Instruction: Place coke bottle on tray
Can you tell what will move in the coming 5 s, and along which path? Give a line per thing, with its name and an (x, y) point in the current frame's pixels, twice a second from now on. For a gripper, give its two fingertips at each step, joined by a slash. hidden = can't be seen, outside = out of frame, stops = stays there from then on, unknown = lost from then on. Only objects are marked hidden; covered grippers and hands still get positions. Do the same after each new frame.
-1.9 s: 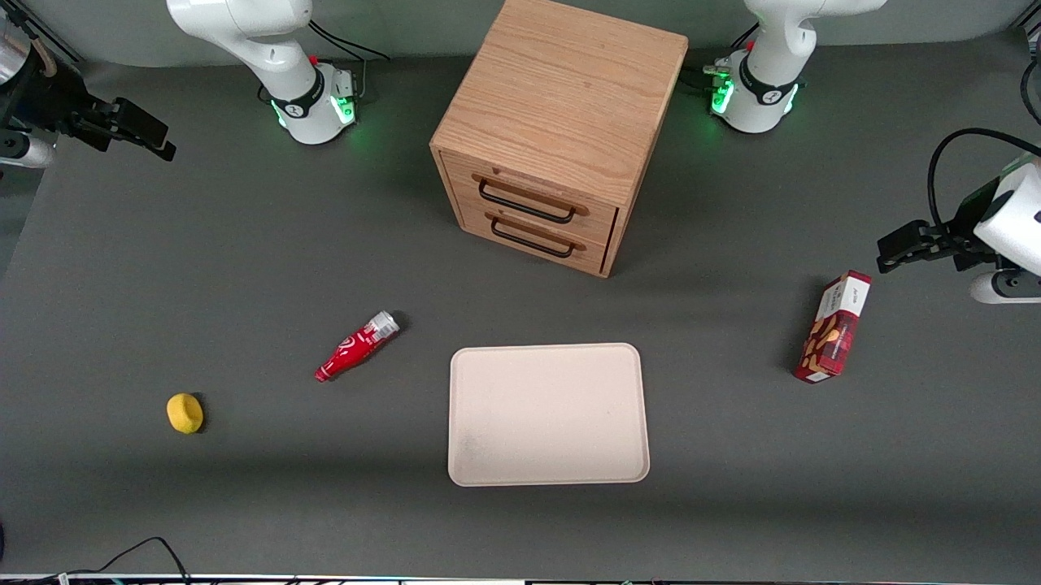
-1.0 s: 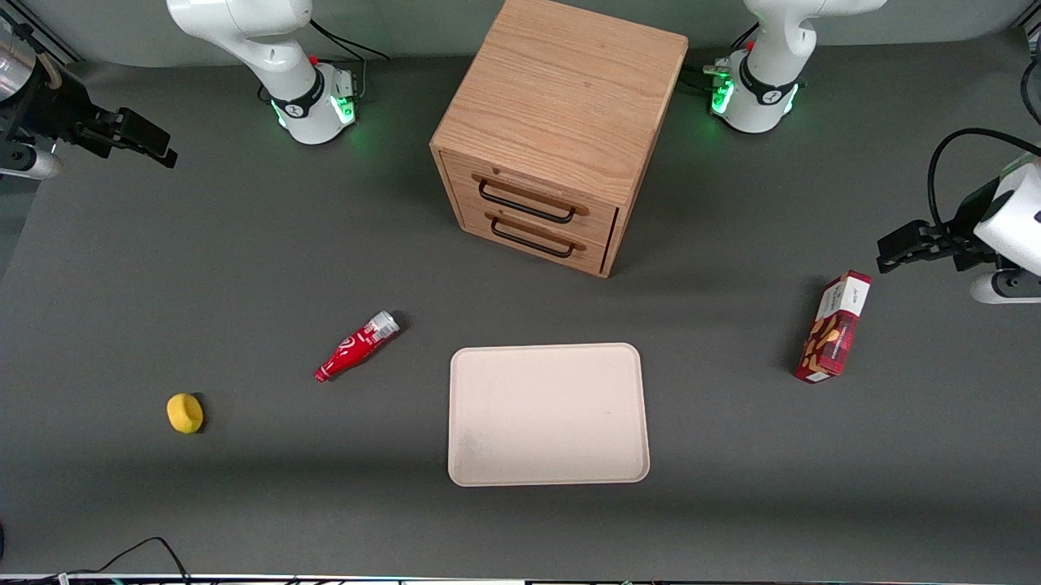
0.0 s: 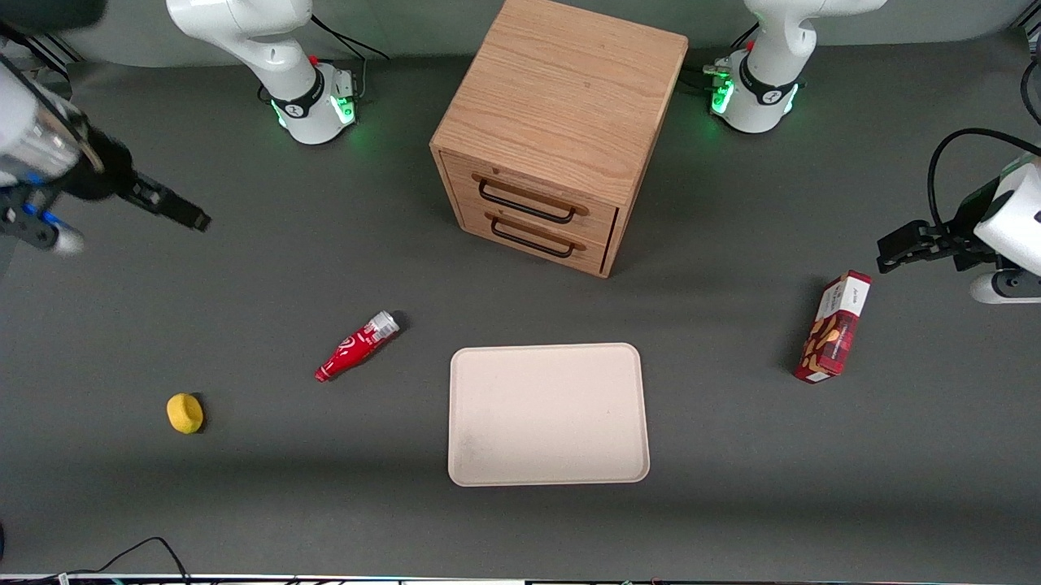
red coke bottle: (359, 345) (359, 345) (359, 345) (359, 345) (359, 345) (359, 345) (350, 347) (348, 339) (393, 342) (437, 358) (457, 385)
gripper: (156, 198)/(206, 223) (282, 276)/(316, 313) (324, 310)/(353, 344) (340, 322)/(366, 355) (351, 329)/(375, 360) (357, 334)/(376, 358) (356, 339)/(370, 356) (344, 331)/(364, 347) (390, 329)/(416, 333) (441, 356)/(466, 355) (455, 380)/(478, 379)

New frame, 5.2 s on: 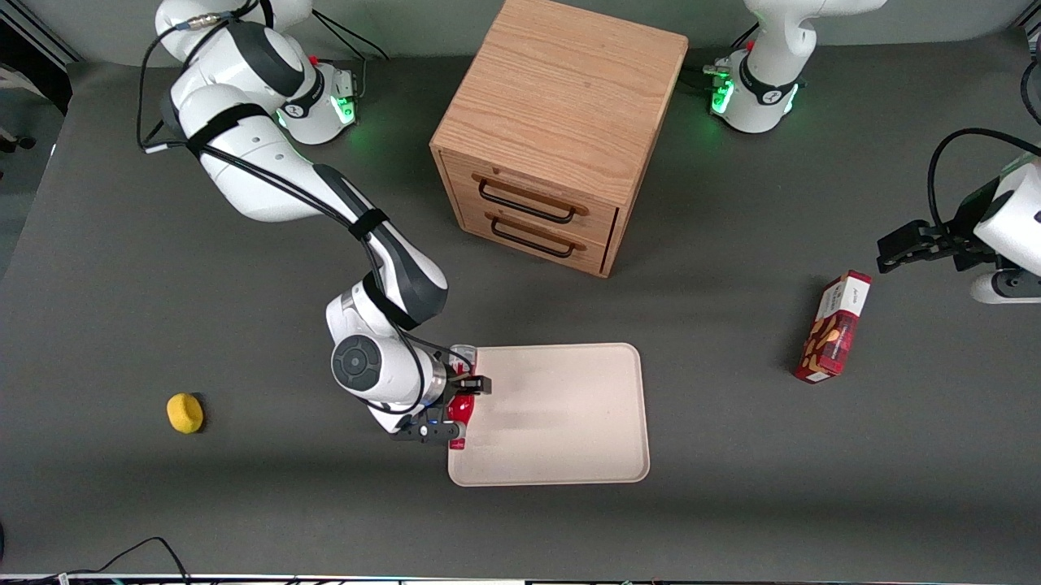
red coke bottle: (462, 395) (465, 409) (469, 411) (474, 411) stops
gripper: (457, 391)/(480, 390) (460, 408)/(483, 407) (457, 412)/(480, 411) (460, 409)/(489, 407) (454, 410)/(496, 407) (454, 410)/(496, 407) (454, 410)/(498, 405) (354, 369)/(410, 364) (153, 245)/(222, 248) (113, 182)/(178, 189) (133, 174)/(191, 182)

